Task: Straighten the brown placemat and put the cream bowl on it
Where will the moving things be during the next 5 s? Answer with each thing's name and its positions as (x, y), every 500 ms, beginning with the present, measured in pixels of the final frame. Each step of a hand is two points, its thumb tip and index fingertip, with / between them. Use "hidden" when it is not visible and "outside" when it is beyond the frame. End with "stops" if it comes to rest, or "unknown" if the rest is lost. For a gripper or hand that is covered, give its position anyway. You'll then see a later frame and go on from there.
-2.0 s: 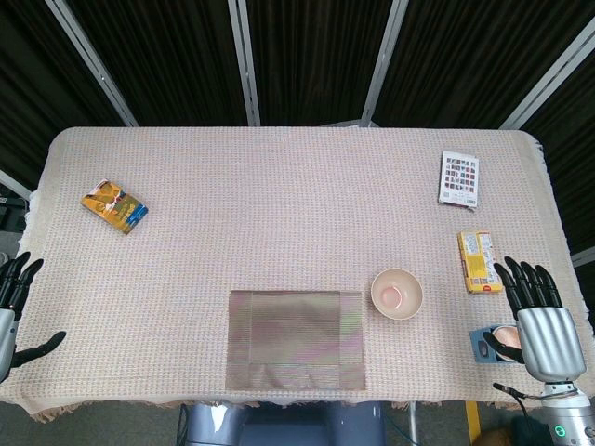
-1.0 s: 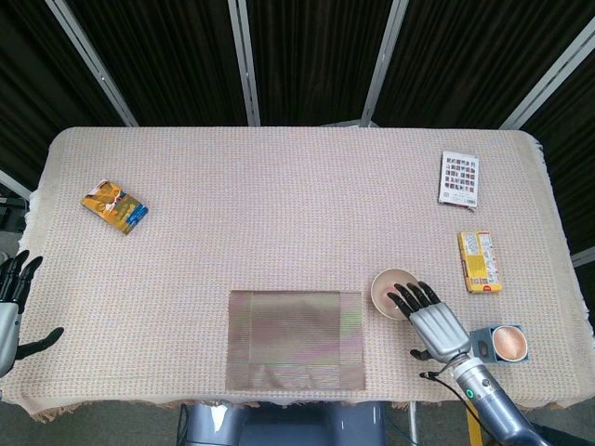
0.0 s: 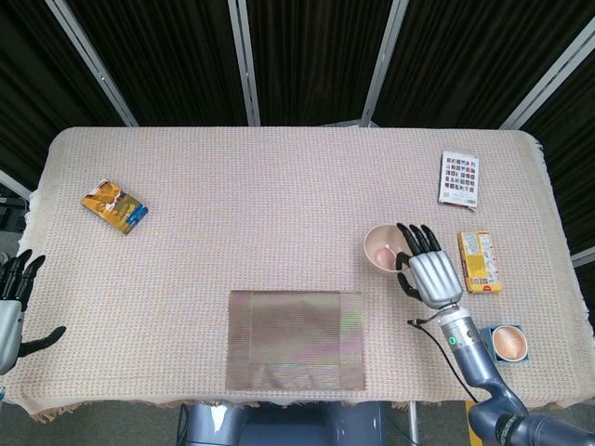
cream bowl: (389, 249) (428, 218) (451, 214) stops
left robot hand: (64, 328)/(44, 256) (64, 324)/(44, 254) (67, 323)/(49, 253) (93, 329)/(86, 260) (151, 349)/(169, 294) (203, 373)/(231, 343) (218, 389)/(237, 373) (218, 389)/(232, 376) (220, 389)/(233, 376) (225, 386)/(238, 375) (229, 384)/(241, 375)
right robot hand: (400, 274)/(399, 266) (432, 241)/(432, 232) (451, 239)/(454, 210) (462, 262)/(470, 200) (480, 298)/(493, 230) (486, 320)/(503, 252) (489, 322)/(507, 254) stops

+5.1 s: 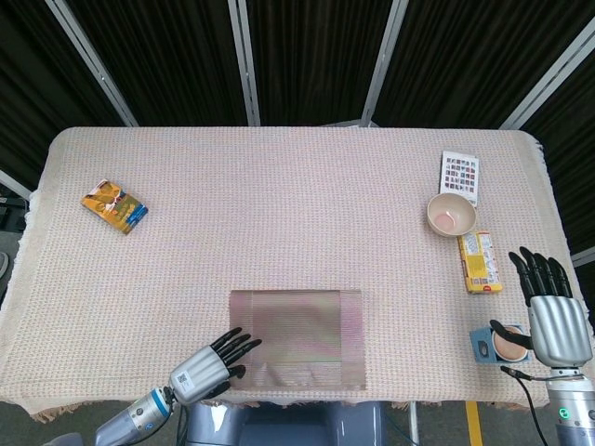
brown placemat: (297, 340) (297, 339) (297, 339) (297, 339) (295, 334) (293, 325) (269, 286) stops
left robot hand: (230, 384)/(242, 374) (232, 382)/(242, 377) (234, 379)/(239, 376) (237, 369)/(242, 367) (245, 325)/(250, 321) (254, 245)/(258, 240) (176, 216)/(178, 210) (140, 234)/(132, 179) (114, 259)/(102, 193) (90, 284)/(73, 216) (85, 289)/(67, 220)
right robot hand: (491, 321)/(509, 253) (491, 321)/(510, 253) (491, 321)/(510, 252) (492, 321)/(510, 252) (494, 319)/(513, 250) (499, 316)/(520, 247) (496, 318)/(513, 250) (461, 321)/(458, 254) (412, 325)/(388, 267) (368, 334)/(331, 288) (354, 342)/(313, 301)

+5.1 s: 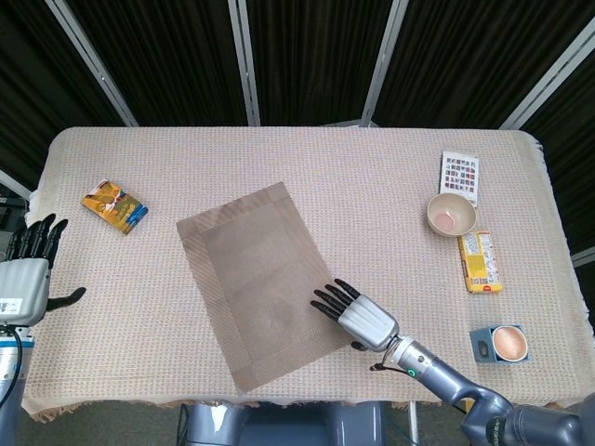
brown placemat: (267, 285) (267, 285) (266, 284) (263, 282) (262, 280) (260, 279) (258, 279) (260, 280) (267, 285) (285, 292) (303, 283)
left robot hand: (85, 289)/(67, 220) (87, 290)/(70, 222) (87, 290)/(71, 222) (88, 291)/(72, 222) (89, 291)/(73, 223) (91, 292)/(75, 224) (92, 292)/(76, 224) (93, 293)/(77, 224) (94, 295)/(80, 226) stops
right robot hand: (352, 344)/(311, 303) (353, 344)/(313, 304) (351, 340)/(311, 300) (346, 331)/(310, 295) (343, 323)/(311, 294) (339, 316)/(312, 291) (336, 311)/(318, 295) (337, 313)/(328, 304) (345, 318)/(337, 310) (365, 311)/(358, 304) (377, 277)/(371, 270)

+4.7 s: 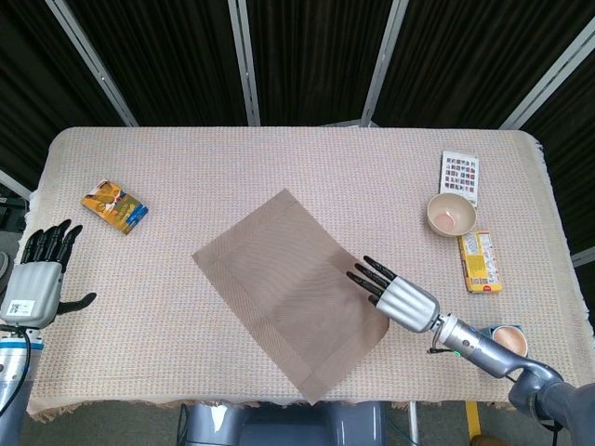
brown placemat: (295, 295) (308, 275) (313, 268) (312, 268) (312, 268) (312, 268) (312, 268) (313, 268) (315, 271) (315, 287) (307, 306)
left robot hand: (96, 295)/(82, 226) (95, 295)/(82, 227) (98, 298)/(87, 230) (128, 300)/(134, 236) (173, 295)/(192, 254) (201, 291)/(220, 265) (213, 291)/(231, 268) (221, 289)/(232, 275) (228, 293)/(234, 288) (239, 324)/(246, 319) (242, 360)/(253, 353)
right robot hand: (377, 306)/(369, 298) (377, 258)/(372, 250) (404, 234)/(377, 199) (448, 261)/(443, 200) (476, 314)/(493, 246) (481, 325)/(501, 257) (482, 324)/(503, 256) (484, 322)/(508, 254) (487, 321)/(512, 253) (488, 322)/(516, 253) (488, 323)/(517, 254)

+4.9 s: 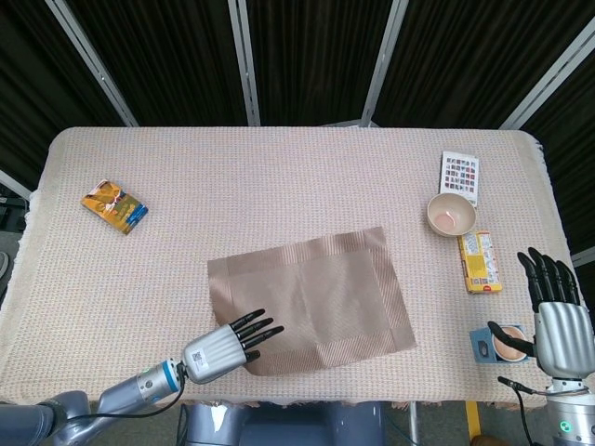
cream bowl: (452, 215) (452, 215) (452, 215) (452, 215) (452, 215) (452, 215) (452, 215) (452, 215) (445, 211) (418, 206) (335, 246)
brown placemat: (311, 304) (293, 312) (285, 314) stops
left robot hand: (248, 361)/(259, 354) (219, 355)/(229, 349) (206, 356)/(217, 348) (185, 374)/(232, 334) (138, 321)/(145, 265) (89, 272)/(59, 203) (81, 271)/(51, 203) (82, 271)/(53, 204) (82, 271)/(54, 204) (86, 273)/(59, 206) (87, 275)/(60, 208)
right robot hand: (489, 322)/(519, 254) (484, 324)/(512, 255) (482, 324)/(510, 255) (483, 324)/(512, 255) (467, 318)/(484, 249) (454, 303)/(457, 239) (451, 272)/(449, 213) (455, 244)/(453, 214) (448, 231)/(447, 218) (429, 226)/(428, 216) (356, 264)/(351, 256)

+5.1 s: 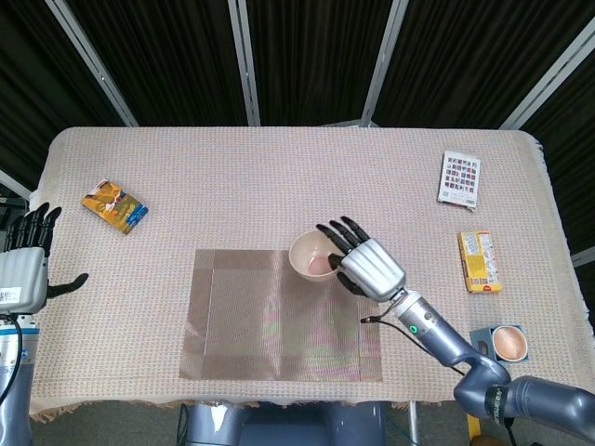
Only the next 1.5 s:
cream bowl: (315, 256) (270, 290) (273, 299) (288, 311)
right robot hand: (338, 274)/(333, 266) (292, 303)/(281, 292) (293, 311)/(282, 300) (340, 308)/(303, 259)

